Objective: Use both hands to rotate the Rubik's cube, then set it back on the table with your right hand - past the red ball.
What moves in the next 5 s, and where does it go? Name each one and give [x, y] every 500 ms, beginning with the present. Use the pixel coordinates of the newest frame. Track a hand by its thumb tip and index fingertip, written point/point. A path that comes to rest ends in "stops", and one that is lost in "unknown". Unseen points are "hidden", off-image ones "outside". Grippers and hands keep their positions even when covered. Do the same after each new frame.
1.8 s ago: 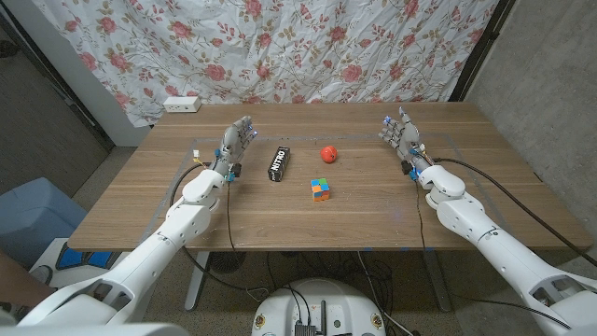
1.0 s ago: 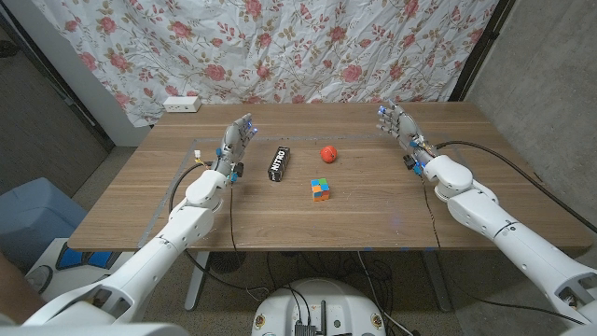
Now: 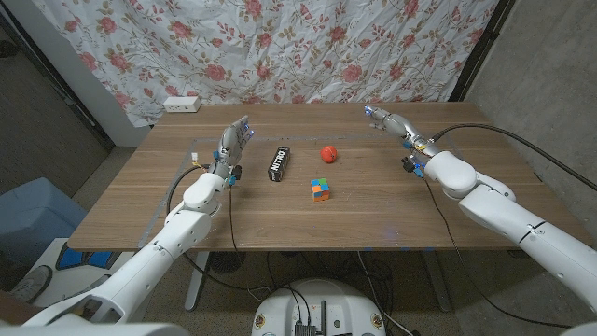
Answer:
left robot hand: [244, 119]/[247, 116] [242, 120]/[244, 117] [237, 122]/[240, 118] [233, 123]/[236, 119] [231, 125]/[234, 121] [230, 125]/[233, 122] [229, 126]/[232, 122] [227, 127]/[231, 123] [226, 128]/[230, 124] stops
right robot hand: [368, 107]/[366, 110] [354, 120]/[356, 114] [345, 130]/[349, 117] [338, 141]/[342, 121] [335, 152]/[339, 127] [334, 162]/[336, 133] [332, 170]/[331, 140] [327, 179]/[325, 146] [323, 186]/[319, 154] [320, 190]/[316, 159] [318, 193]/[313, 163]

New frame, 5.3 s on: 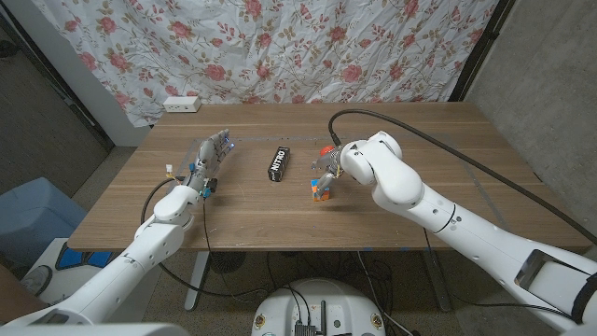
left robot hand: [224, 133]/[228, 130] [224, 136]/[229, 132] [225, 139]/[229, 135] [225, 140]/[229, 136] [226, 140]/[231, 138] [227, 141]/[231, 138] stops
right robot hand: [316, 194]/[312, 165] [316, 195]/[311, 169] [317, 195]/[311, 171] [318, 193]/[311, 173] [319, 191]/[310, 172] [319, 191]/[310, 172] [320, 191]/[312, 174] [320, 191]/[313, 176] stops

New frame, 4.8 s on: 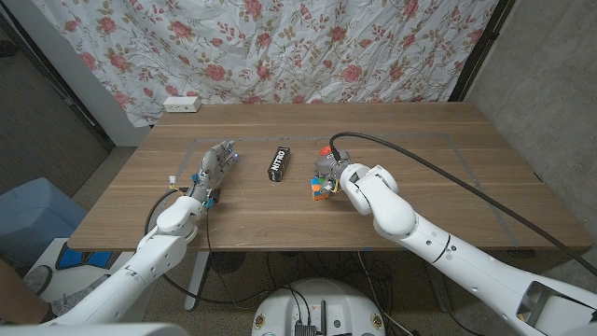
Rubik's cube: [320, 189] [321, 189] [321, 188] [322, 185] [323, 180] [324, 172] [325, 163] [326, 155] [331, 148] [336, 143] [340, 139]
left robot hand: [229, 144]/[234, 141] [230, 144]/[235, 142] [231, 145]/[236, 142] [232, 143]/[237, 141] [233, 140]/[239, 137] [236, 136]/[242, 133] [241, 131]/[248, 128] [246, 127]/[253, 123] [254, 124]/[261, 121] [263, 122]/[271, 118] [273, 120]/[282, 115]
right robot hand: [323, 189]/[316, 177] [323, 189]/[317, 177] [323, 189]/[318, 175] [325, 185]/[319, 171] [328, 180]/[321, 166] [330, 173]/[324, 158] [331, 167]/[327, 150] [332, 160]/[330, 143] [337, 155]/[336, 138] [343, 150]/[343, 134] [347, 145]/[348, 130]

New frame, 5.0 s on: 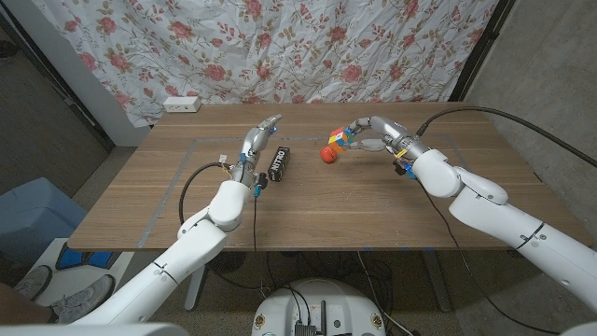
Rubik's cube: [340, 139] [340, 134] [339, 130] [338, 128] [337, 126] [337, 125] [337, 124] [339, 122] stops
left robot hand: [272, 120]/[282, 116] [283, 116]/[289, 110] [293, 112]/[296, 106] [300, 113]/[301, 106] [307, 114]/[306, 106] [315, 117]/[312, 108] [322, 119]/[319, 111] [326, 119]/[325, 112] [330, 121]/[329, 114] stops
right robot hand: [347, 146]/[348, 131] [346, 140]/[347, 126] [344, 137]/[347, 122] [341, 134]/[346, 120] [339, 132]/[346, 118] [339, 131]/[346, 116] [339, 130]/[346, 115] [340, 129]/[347, 115] stops

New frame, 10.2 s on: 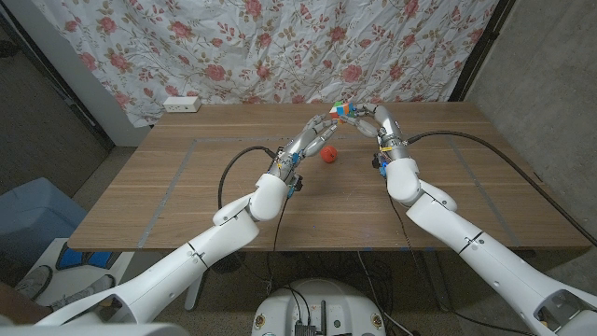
Rubik's cube: [342, 111] [345, 112] [349, 114] [353, 117] [353, 120] [351, 123] [348, 127] [345, 133] [343, 139] [343, 147] [342, 154]
left robot hand: [336, 125]/[337, 119] [332, 124]/[333, 119] [326, 122]/[326, 118] [317, 115]/[316, 110] [305, 111]/[304, 105] [287, 111]/[289, 105] [268, 111]/[271, 104] [250, 115]/[255, 106] [239, 118]/[243, 109] [232, 120]/[236, 111] [226, 121]/[230, 113]
right robot hand: [340, 116]/[353, 107] [343, 117]/[355, 108] [348, 118]/[359, 110] [355, 122]/[363, 112] [356, 125]/[363, 114] [354, 130]/[359, 117] [353, 133]/[355, 119] [351, 139]/[352, 125] [350, 145]/[349, 131] [349, 152]/[347, 138] [349, 159]/[346, 144]

